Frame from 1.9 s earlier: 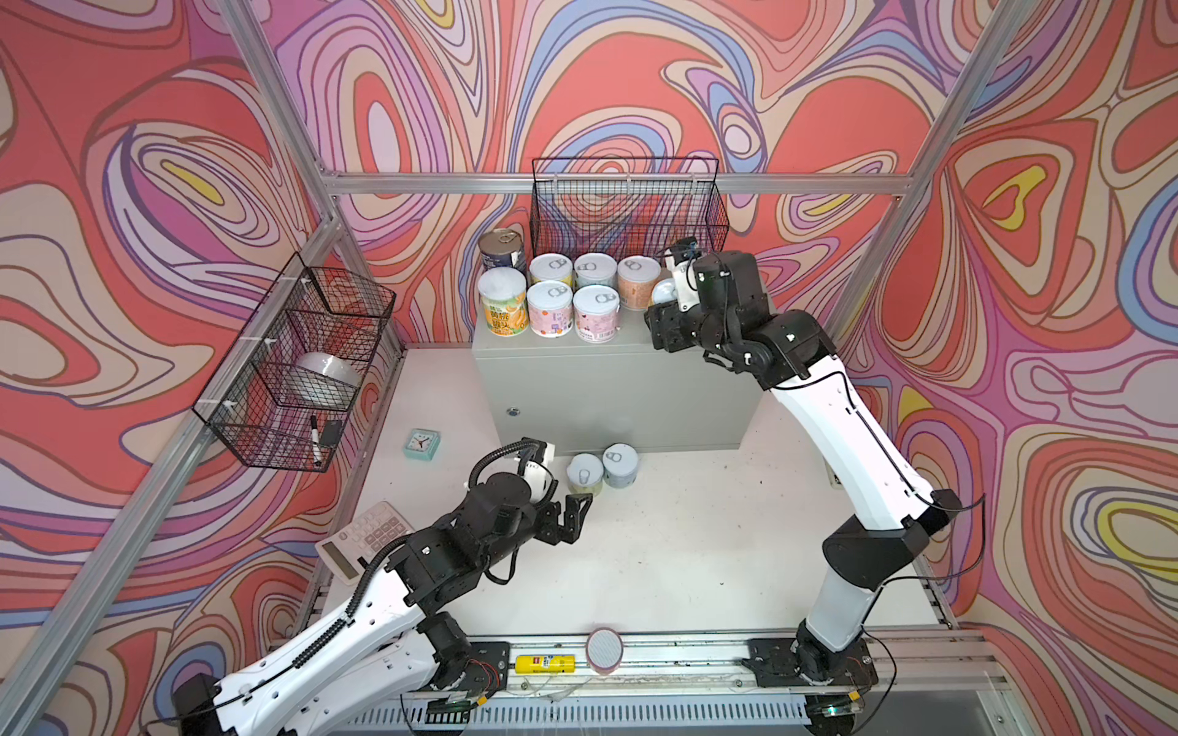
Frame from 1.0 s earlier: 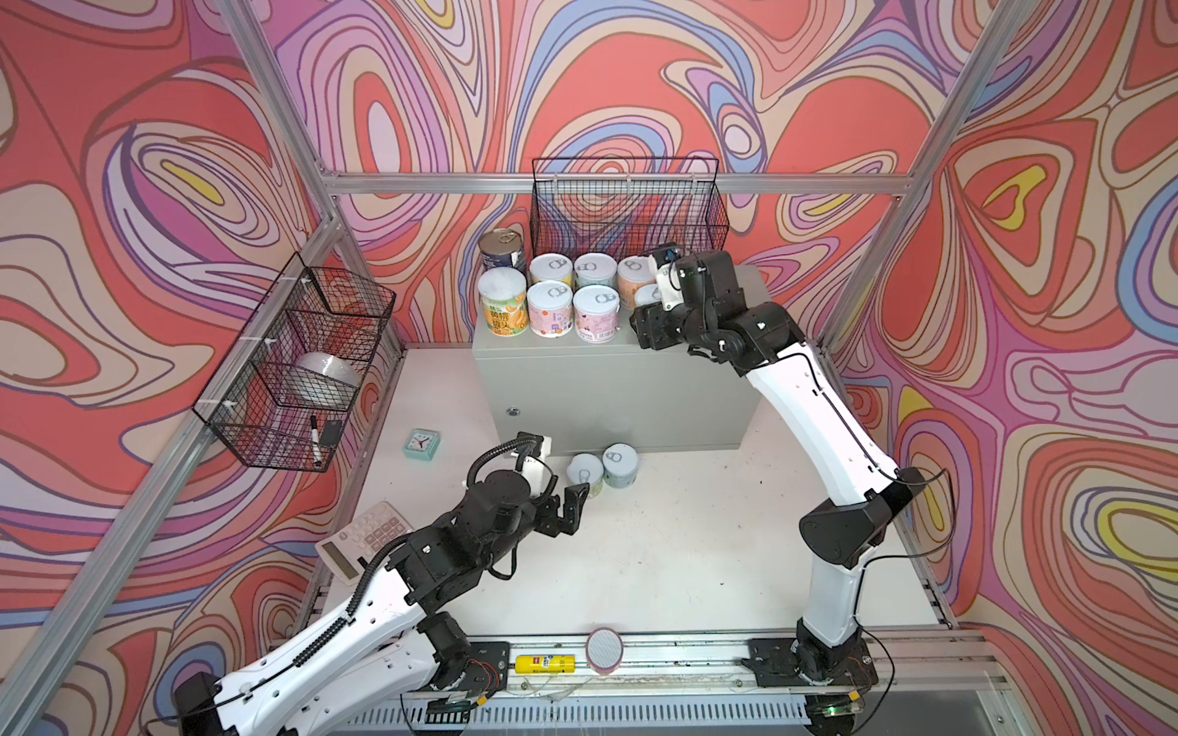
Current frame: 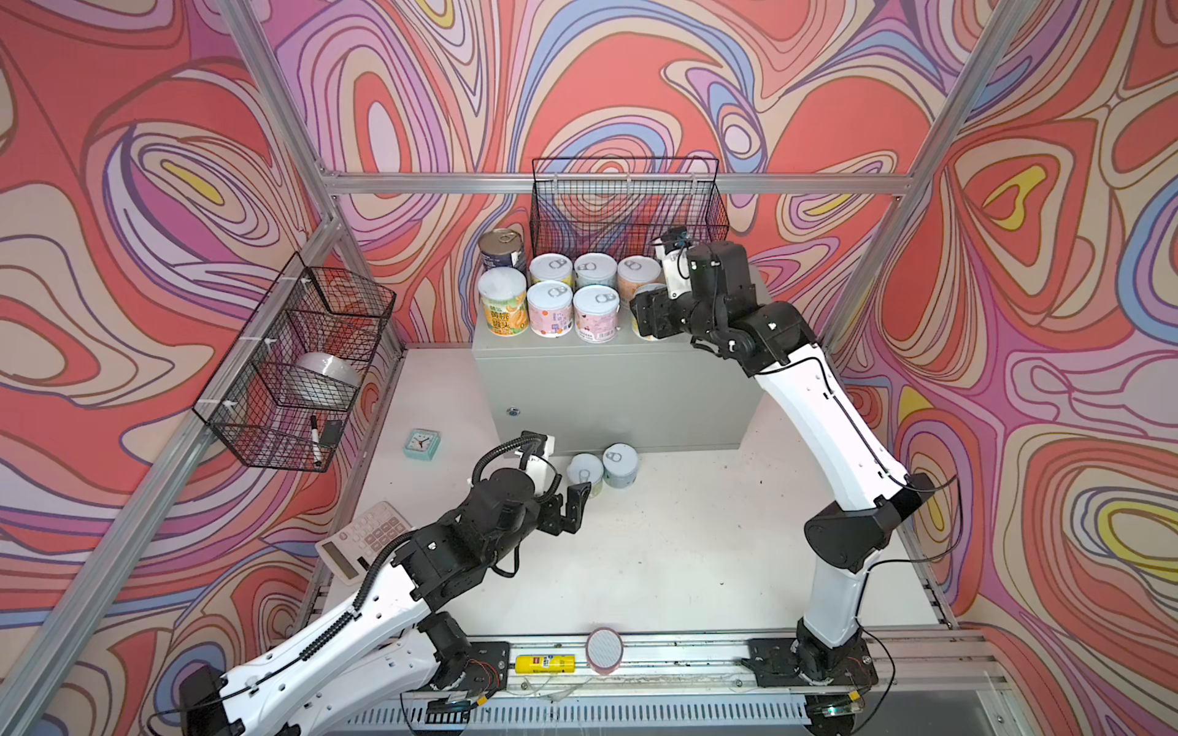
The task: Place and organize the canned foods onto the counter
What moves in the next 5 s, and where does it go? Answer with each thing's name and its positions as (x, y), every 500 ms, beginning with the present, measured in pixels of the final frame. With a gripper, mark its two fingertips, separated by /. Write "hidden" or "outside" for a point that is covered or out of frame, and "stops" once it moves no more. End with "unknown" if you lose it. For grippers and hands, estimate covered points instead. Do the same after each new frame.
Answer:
robot's left gripper: (543, 472)/(589, 486) (544, 471)/(590, 485) (545, 471)/(590, 485) (542, 470)/(588, 483) (542, 470)/(588, 484) (542, 470)/(589, 483) (535, 479)/(581, 490) (529, 500)/(574, 508) (534, 506)/(577, 511) (532, 506)/(576, 509) (537, 497)/(580, 498)
robot's right gripper: (633, 304)/(674, 293) (685, 279)/(734, 271) (686, 303)/(733, 297) (675, 314)/(720, 309) (662, 317)/(703, 312) (681, 338)/(720, 332) (650, 442)/(685, 429) (642, 479)/(677, 468) (629, 504)/(663, 490) (611, 490)/(643, 476) (606, 474)/(638, 463)

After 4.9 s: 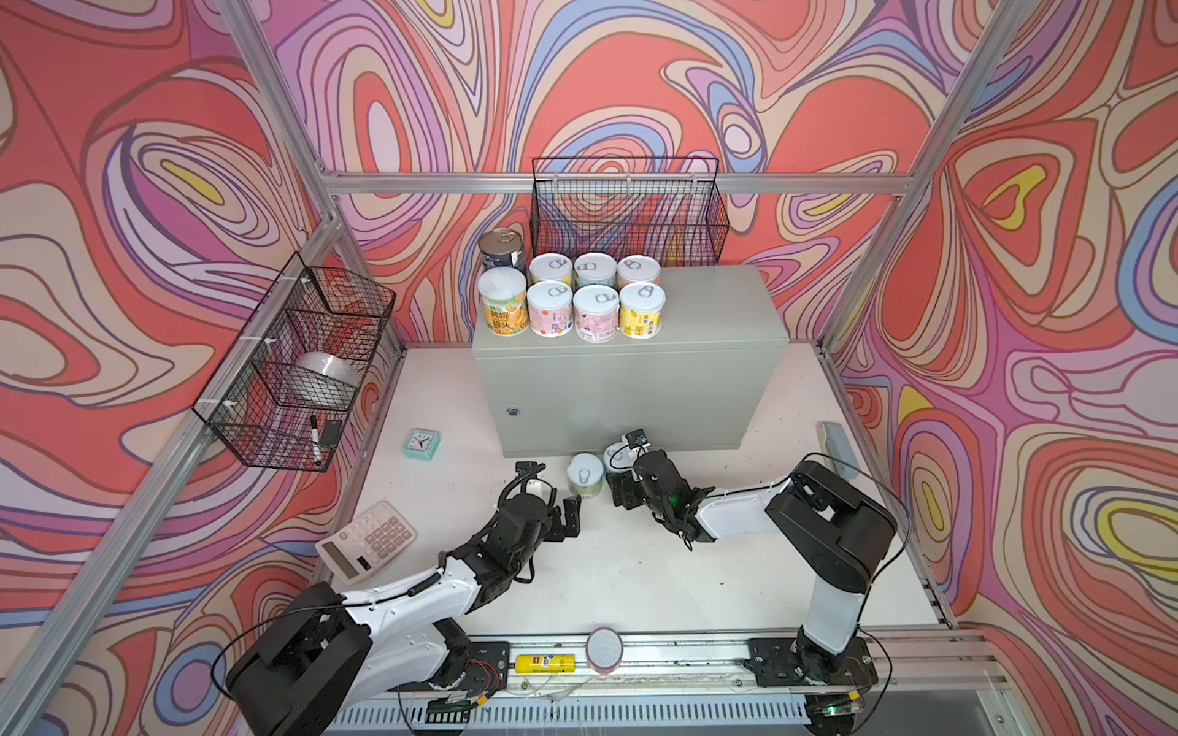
light blue can: (620, 464) (622, 463) (627, 464) (646, 467) (676, 431) (714, 322) (709, 308) (702, 303) stops
robot's left gripper: (536, 498)/(579, 498) (538, 494)/(580, 495) (538, 496)/(580, 497) (541, 492)/(583, 494) (549, 492)/(590, 496) (553, 484)/(594, 491) (554, 483)/(595, 492) (570, 436)/(613, 448) (568, 444)/(611, 456) stops
robot's right gripper: (607, 477)/(639, 465) (603, 466)/(635, 456) (608, 458)/(637, 451) (628, 473)/(659, 466) (645, 430)/(680, 422) (685, 320)/(731, 314) (685, 299)/(727, 295) (674, 298)/(713, 295) (673, 297)/(712, 294) (669, 280)/(718, 278) (707, 265)/(757, 264)

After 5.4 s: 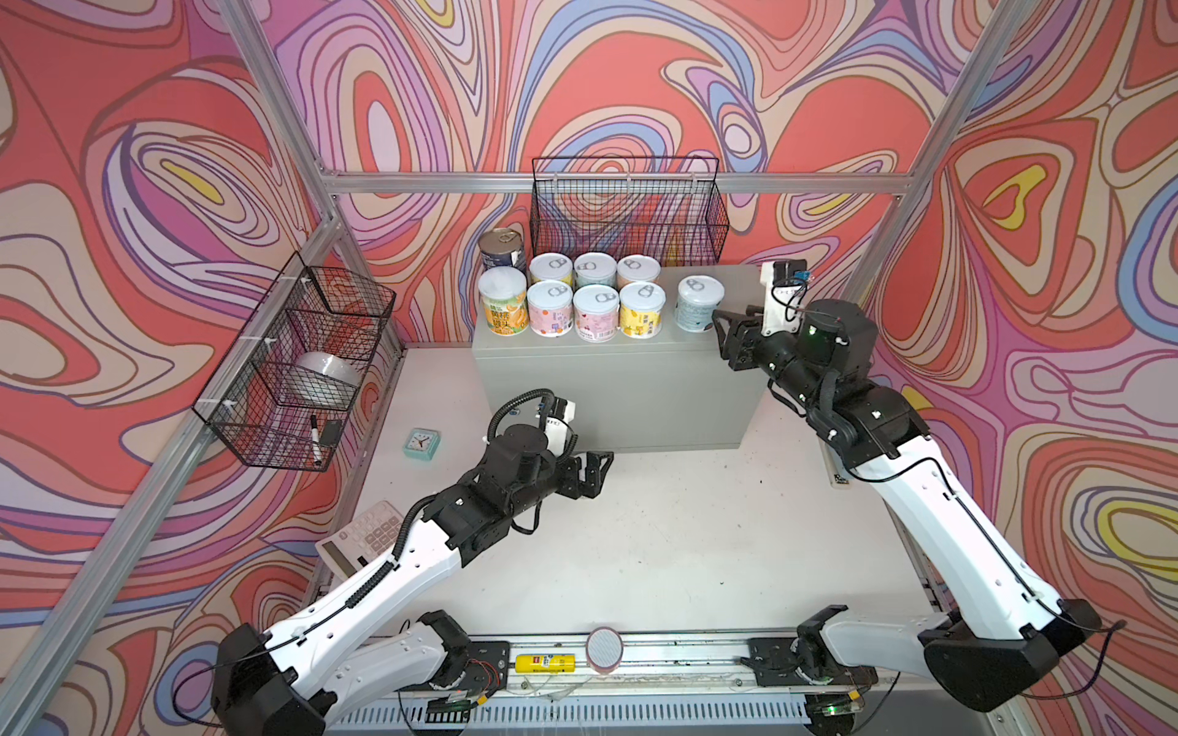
light blue can: (698, 304) (698, 304) (698, 304) (688, 291) (684, 285) stops
robot's left gripper: (569, 444)/(612, 457) (567, 443)/(610, 455) (547, 422)/(591, 430) (546, 422)/(590, 430) (547, 422)/(590, 430) (546, 422)/(589, 430) (541, 432)/(585, 441) (531, 452)/(573, 459) (524, 466)/(566, 471) (518, 478)/(560, 480) (518, 488)/(559, 490)
robot's right gripper: (714, 314)/(744, 310) (698, 330)/(728, 326) (688, 314)/(716, 310) (677, 298)/(705, 294) (673, 293)/(700, 290) (671, 292)/(699, 289) (679, 286)/(713, 281) (657, 364)/(681, 345) (624, 485)/(652, 464) (624, 493)/(656, 477) (620, 501)/(655, 484)

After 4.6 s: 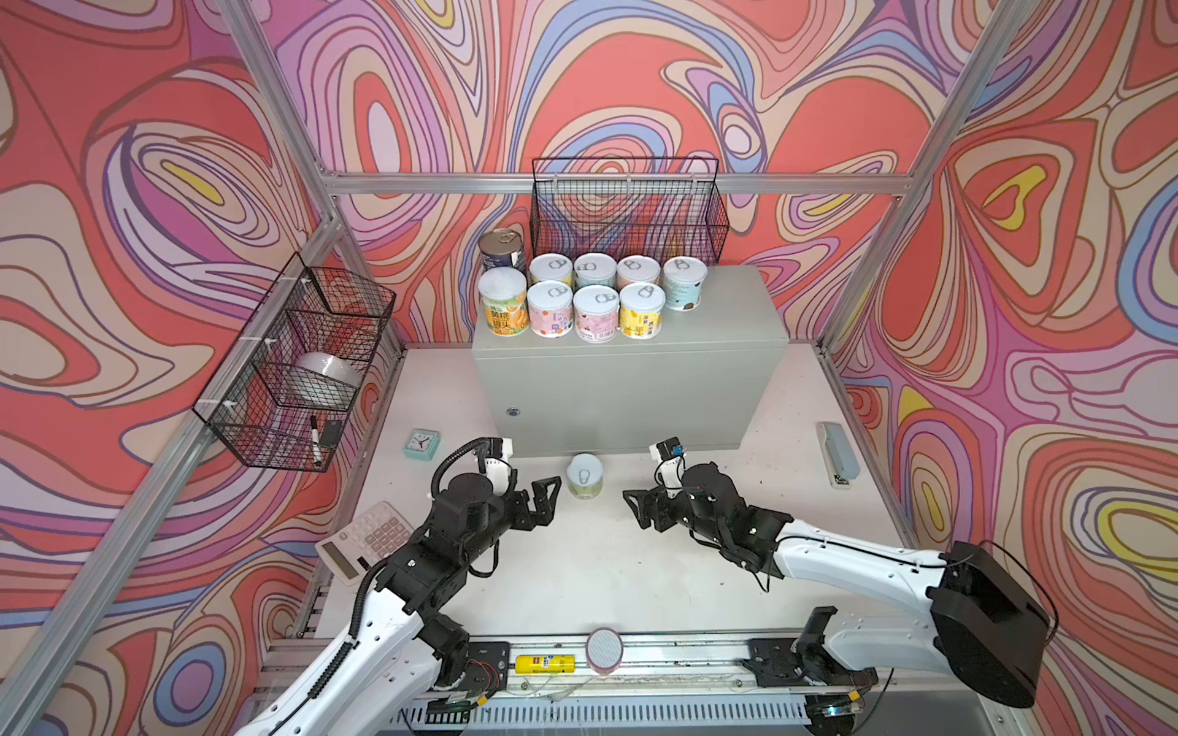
green can: (585, 475) (585, 475) (585, 475) (585, 475) (589, 478) (599, 484) (647, 453) (688, 400) (709, 355) (722, 319) (717, 313)
robot's left gripper: (517, 478)/(559, 480) (517, 488)/(559, 490) (514, 496)/(555, 497) (511, 498)/(552, 498) (511, 501)/(551, 500) (511, 502)/(552, 502) (514, 482)/(556, 481) (530, 442)/(573, 446) (528, 447)/(570, 452) stops
robot's right gripper: (624, 494)/(657, 477) (615, 502)/(652, 483) (603, 514)/(639, 493) (573, 497)/(608, 477) (564, 480)/(600, 464) (586, 481)/(615, 470) (620, 457)/(654, 447) (662, 406)/(702, 396) (706, 336)/(747, 334) (694, 319)/(732, 317) (692, 313)/(730, 310)

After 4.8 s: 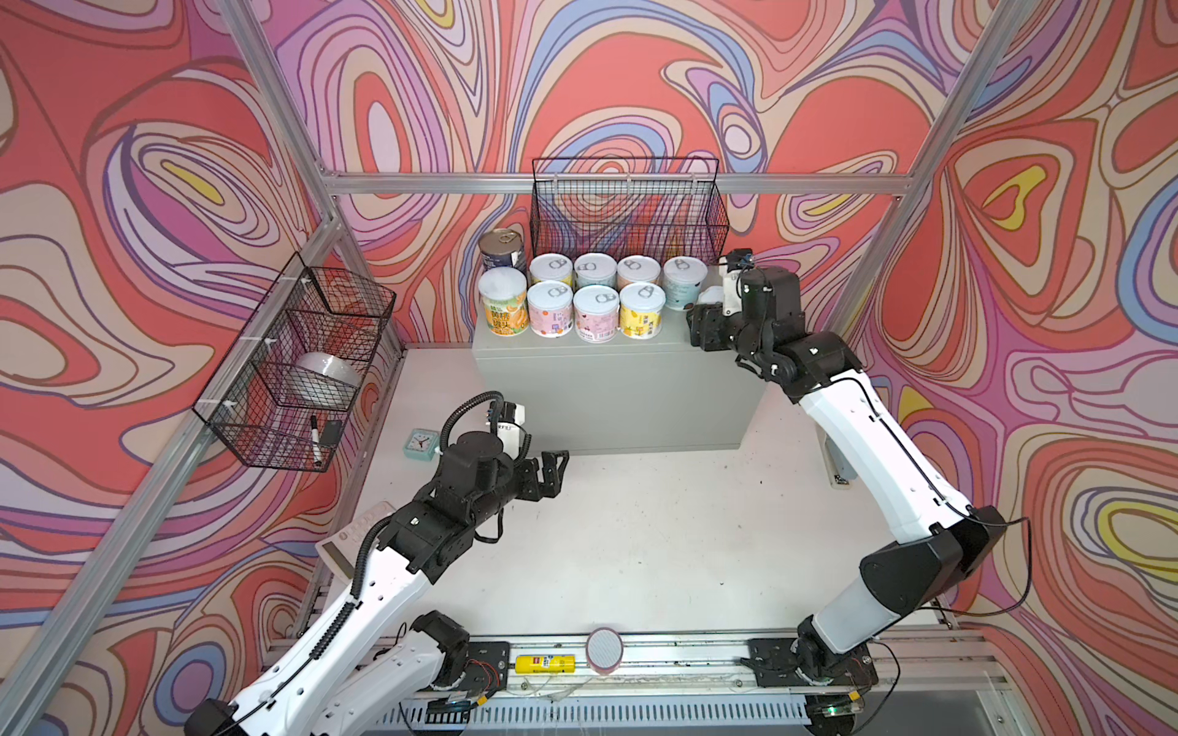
green can: (716, 313) (718, 313) (720, 313) (720, 313) (720, 313) (720, 313) (717, 312) (711, 311) (702, 310) (694, 309) (690, 309)
robot's right gripper: (690, 315)/(727, 312) (694, 313)/(732, 310) (693, 299)/(738, 297) (734, 265)/(783, 266) (750, 307)/(804, 309) (758, 321)/(809, 323) (744, 315)/(791, 315) (732, 316)/(774, 316) (722, 313)/(763, 312) (712, 317)/(750, 314) (702, 326)/(741, 321)

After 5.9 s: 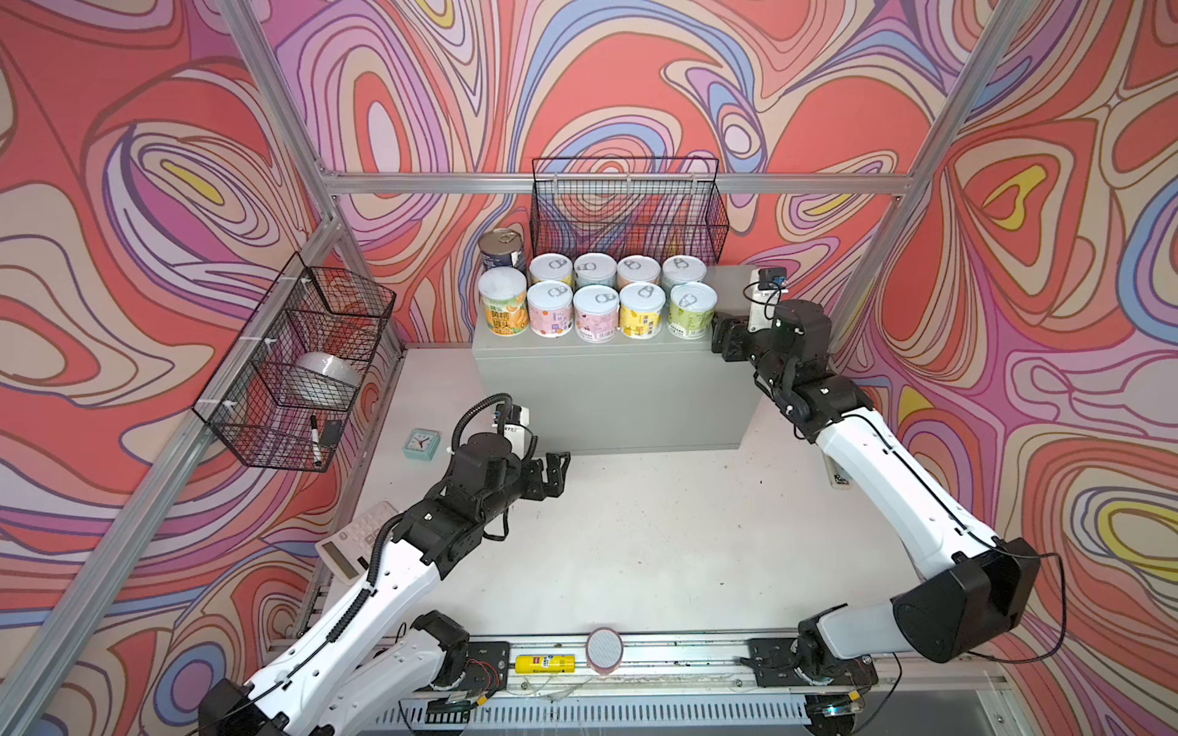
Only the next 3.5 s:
robot's left gripper: (525, 452)/(568, 456) (524, 452)/(568, 456) (493, 459)/(542, 458) (444, 480)/(496, 468) (408, 486)/(455, 468) (432, 456)/(479, 447) (442, 454)/(488, 449) (443, 445)/(488, 440)
robot's right gripper: (713, 314)/(754, 312) (713, 315)/(754, 313) (750, 368)/(803, 370) (754, 419)/(805, 426) (737, 423)/(784, 430) (736, 417)/(782, 422) (752, 437)/(795, 443) (749, 424)/(791, 430)

